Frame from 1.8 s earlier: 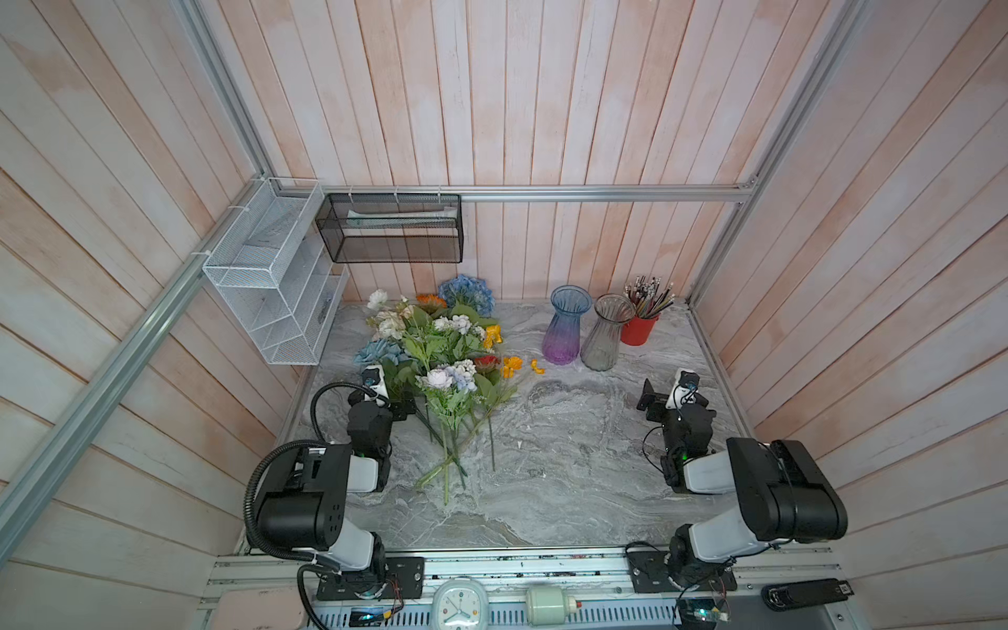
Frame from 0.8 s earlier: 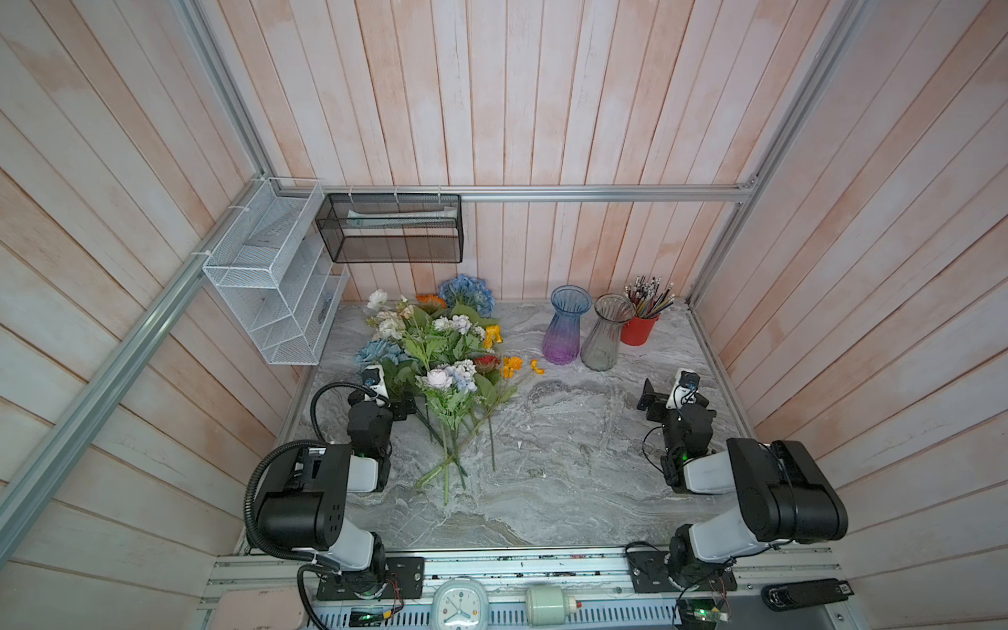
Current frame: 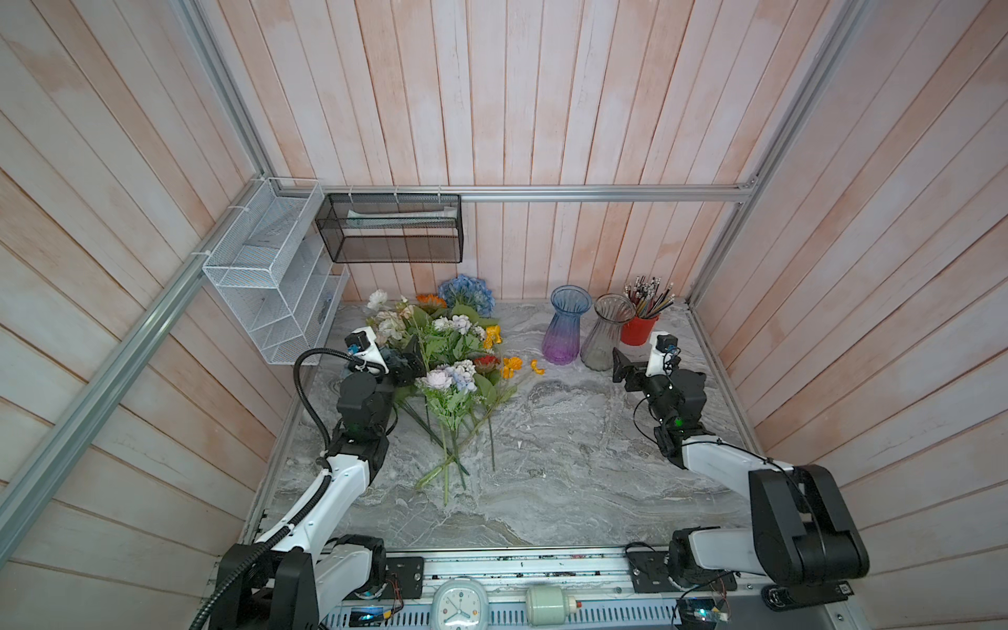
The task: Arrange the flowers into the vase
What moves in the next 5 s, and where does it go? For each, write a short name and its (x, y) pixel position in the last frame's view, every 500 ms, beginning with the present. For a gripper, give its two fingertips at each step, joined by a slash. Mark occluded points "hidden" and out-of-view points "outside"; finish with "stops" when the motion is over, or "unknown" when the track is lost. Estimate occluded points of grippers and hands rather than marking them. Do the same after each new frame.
clear ribbed glass vase: (606, 332) (606, 332) (610, 342) (614, 351) (604, 363) (583, 379) (563, 394) stops
pink and lilac bouquet: (450, 403) (450, 403) (450, 403) (450, 403) (450, 403) (450, 403) (450, 403) (450, 403) (450, 403) (448, 367) (470, 309)
robot's left gripper: (378, 344)/(416, 337) (418, 351)/(452, 349) (419, 351)/(452, 348) (414, 349)/(448, 346) (412, 360)/(446, 356) (416, 394)/(447, 389) (442, 447)/(469, 443) (447, 447)/(463, 443) (452, 442)/(462, 440) (455, 421)/(457, 421) (477, 356)/(479, 356)
robot's right gripper: (615, 349)/(651, 347) (600, 335)/(634, 330) (595, 316)/(627, 310) (603, 325)/(625, 321) (584, 370)/(607, 362) (549, 388)/(573, 376) (547, 396)/(581, 379) (589, 403)/(624, 396) (613, 383)/(650, 385) (625, 353)/(664, 358) (608, 305)/(635, 299)

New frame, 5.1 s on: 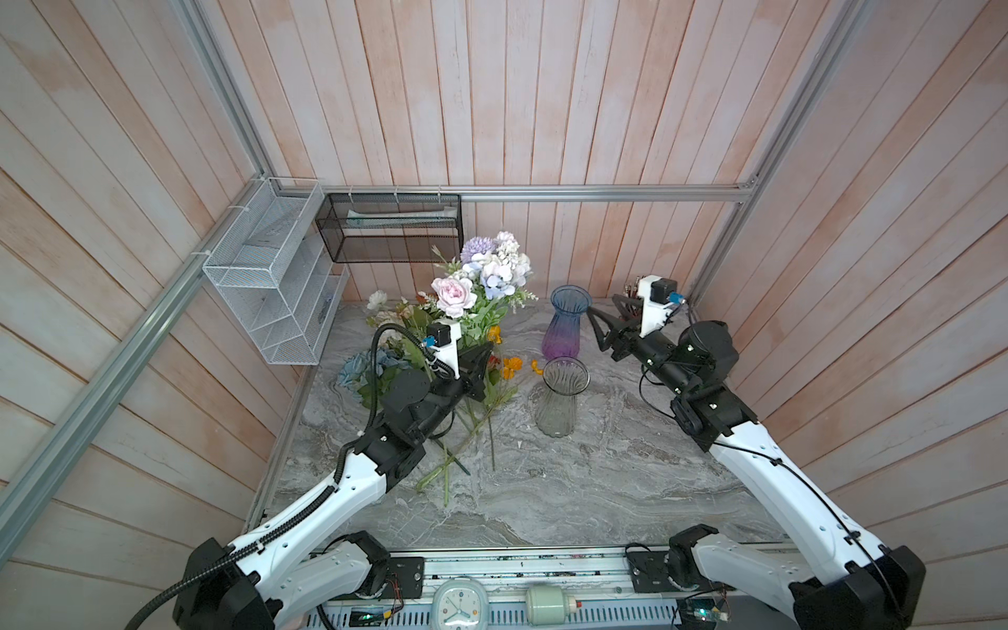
pink and lilac bouquet: (480, 295) (510, 276) (517, 277) (528, 272) (562, 291) (569, 302) (569, 341) (572, 352) (572, 358) (571, 365) (570, 367)
robot's left gripper: (489, 343)/(492, 344) (520, 324)/(522, 325) (526, 324)/(528, 326) (521, 318)/(541, 337) (481, 360)/(513, 373) (457, 370)/(490, 372) (457, 370)/(490, 373) (425, 376)/(457, 370) (427, 402)/(448, 395) (435, 405)/(446, 401) (439, 391)/(441, 390)
robot's right gripper: (588, 309)/(611, 298) (525, 348)/(537, 329) (513, 357)/(517, 345) (514, 350)/(515, 349) (555, 350)/(557, 349) (559, 364)/(561, 363) (558, 365)/(564, 361) (560, 368)/(567, 364) (566, 376)/(573, 372) (574, 390)/(585, 385) (574, 397)/(588, 388)

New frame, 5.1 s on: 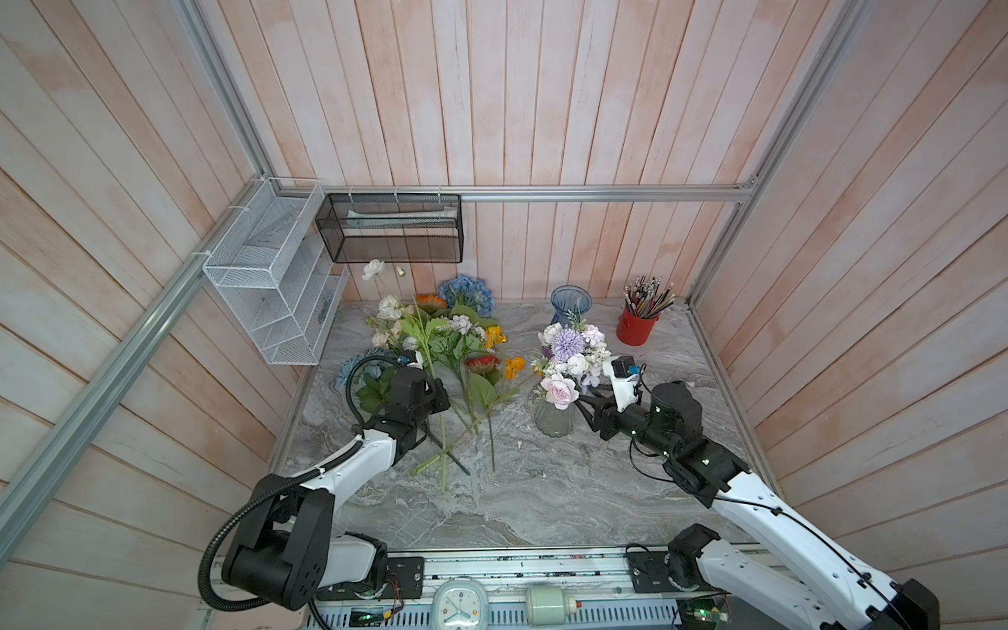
white poppy stem: (414, 358) (408, 342) (405, 317) (407, 306) (408, 289) (422, 278) (427, 250) (437, 228) (439, 232) stops
robot's left gripper: (439, 385)/(440, 385) (436, 383)/(438, 383) (441, 371)/(443, 372) (446, 368)/(448, 368) (456, 353)/(458, 354) (467, 348)/(469, 348) (485, 321)/(487, 322) (511, 308)/(512, 309) (506, 312)/(508, 313) stops
robot's right gripper: (574, 396)/(589, 387) (574, 394)/(592, 384) (564, 398)/(591, 378) (563, 381)/(594, 361) (556, 371)/(587, 350) (560, 361)/(578, 348) (567, 349)/(582, 339) (569, 346)/(591, 332) (583, 373)/(613, 354) (566, 417)/(596, 396) (564, 387)/(598, 369)

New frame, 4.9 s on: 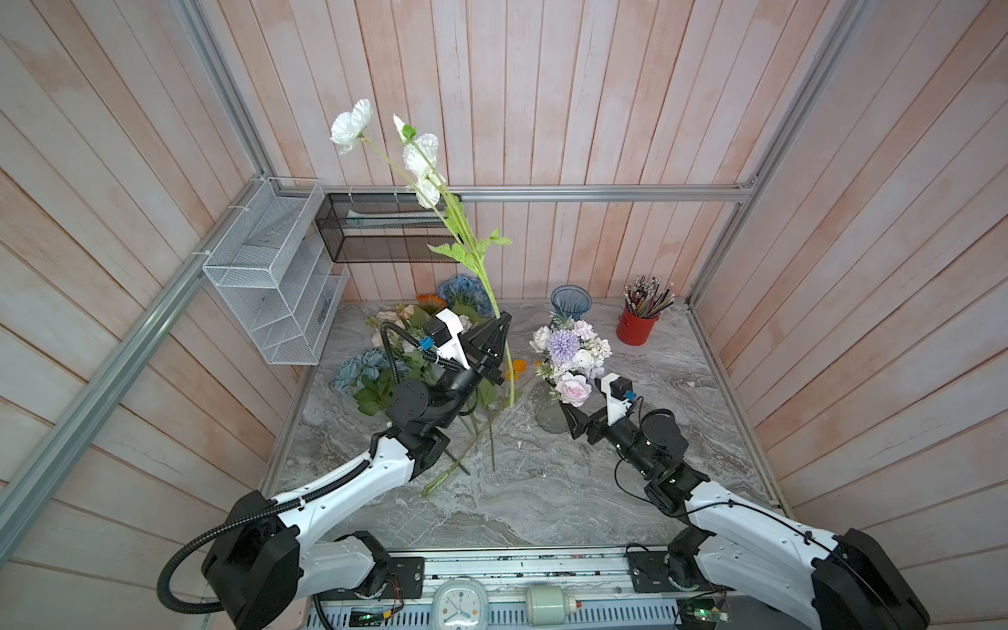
white poppy stem: (446, 233) (442, 238) (441, 239) (457, 213) (497, 234) (526, 278) (490, 318) (456, 343) (464, 338) (477, 331) (472, 345)
robot's left gripper: (507, 314)/(509, 315) (503, 317)/(505, 318) (506, 316)/(508, 318) (527, 289)/(528, 290) (548, 297)/(549, 298) (561, 346)/(563, 348) (548, 358)/(575, 378) (524, 362)/(558, 387) (531, 370)/(562, 397) (514, 385)/(547, 409) (478, 416)/(507, 426)
robot's right gripper: (562, 399)/(594, 380) (564, 368)/(598, 349) (562, 360)/(595, 342) (565, 357)/(597, 341) (568, 359)/(600, 343) (569, 359)/(601, 343) (569, 361)/(601, 346) (571, 364)/(602, 348) (570, 366)/(601, 350) (569, 368)/(600, 352) (572, 375)/(604, 359)

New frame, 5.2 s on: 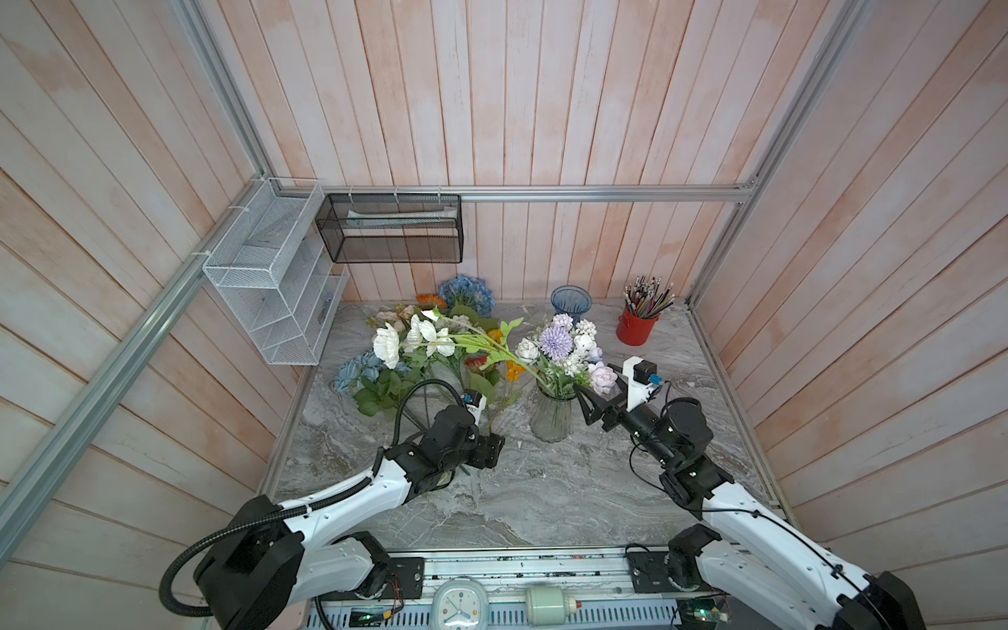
white poppy stem: (469, 351) (469, 351) (469, 350) (468, 349) (468, 349) (469, 353) (469, 353) (472, 353) (487, 355) stops
orange poppy stem: (487, 406) (487, 406) (486, 406) (484, 405) (482, 400) (466, 372) (408, 329) (361, 271) (433, 235) (476, 222) (480, 220)
robot's left gripper: (475, 433)/(504, 441) (469, 449)/(488, 454) (472, 429)/(490, 434) (467, 442)/(483, 447) (475, 443)/(476, 444) (482, 413)/(483, 413) (441, 377)/(443, 377) (404, 337)/(406, 337) (464, 329)/(465, 330) (495, 334)/(496, 335) (489, 334)/(490, 335)
robot's right gripper: (576, 384)/(607, 366) (596, 382)/(632, 371) (597, 377)/(633, 367) (598, 374)/(635, 365) (600, 371)/(637, 362) (602, 368)/(640, 359) (613, 351)/(653, 342) (600, 335)/(637, 317) (590, 334)/(621, 310) (553, 297)/(574, 256) (507, 289)/(512, 257)

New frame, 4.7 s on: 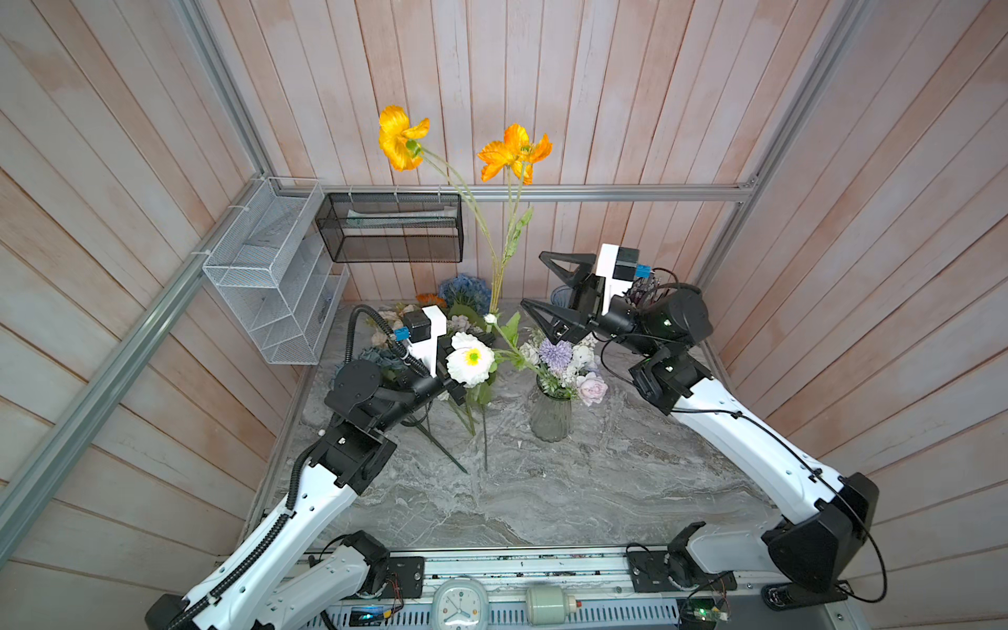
white poppy stem: (495, 356) (493, 353) (494, 354) (494, 355) (488, 328) (474, 338) stops
orange poppy stem: (477, 222) (481, 219) (481, 217) (499, 203) (602, 170) (675, 189) (630, 234) (581, 259) (540, 275) (533, 271) (544, 264)
robot's left gripper: (493, 335)/(494, 337) (487, 332)/(489, 333) (491, 325)/(492, 327) (459, 320)/(497, 352) (454, 332)/(492, 351) (468, 330)/(503, 348) (480, 329)/(509, 343) stops
robot's right gripper: (524, 300)/(540, 257) (497, 296)/(500, 266) (490, 281)/(490, 279) (496, 269)/(496, 267) (556, 241)/(557, 239) (613, 266)/(614, 265) (599, 307)/(600, 306) (561, 317)/(562, 316) (534, 324)/(534, 323) (534, 320)/(535, 319) (549, 305)/(550, 304)

